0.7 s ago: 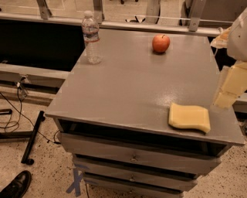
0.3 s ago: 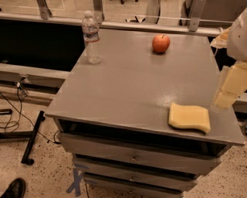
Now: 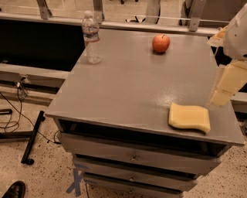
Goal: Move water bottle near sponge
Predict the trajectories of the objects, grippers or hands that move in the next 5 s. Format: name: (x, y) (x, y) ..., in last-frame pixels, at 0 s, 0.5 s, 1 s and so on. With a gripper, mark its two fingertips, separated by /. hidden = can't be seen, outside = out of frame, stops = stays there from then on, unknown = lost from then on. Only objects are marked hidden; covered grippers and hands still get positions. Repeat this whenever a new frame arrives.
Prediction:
clear plastic water bottle: (91, 38) (91, 38) (91, 38) (91, 38) (91, 38) (91, 38) (90, 38) (90, 37) (93, 35) (103, 31) (126, 32)
robot gripper with yellow fingers: (210, 106)/(208, 43) (178, 87)/(183, 33) (158, 74)/(168, 27) (142, 67)/(156, 25) (122, 63)/(140, 26) (95, 51)/(115, 23) (77, 46)/(97, 23) (71, 41)/(88, 23) (79, 36)/(91, 23) (93, 29)/(100, 21) (116, 28)/(123, 21)

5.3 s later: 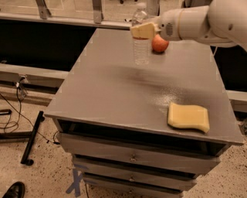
clear plastic water bottle: (141, 35) (159, 49) (177, 64) (189, 65) (195, 70) (194, 72) (191, 73) (188, 73) (186, 73) stops
robot gripper with yellow fingers: (131, 31)/(137, 24) (149, 44)/(156, 36) (167, 57)/(176, 48) (178, 60)/(187, 51) (184, 65)/(193, 55) (184, 68)/(194, 57) (180, 71)/(193, 56) (174, 78)/(193, 56) (169, 86)/(194, 56) (172, 94)/(203, 56) (180, 96)/(212, 58)

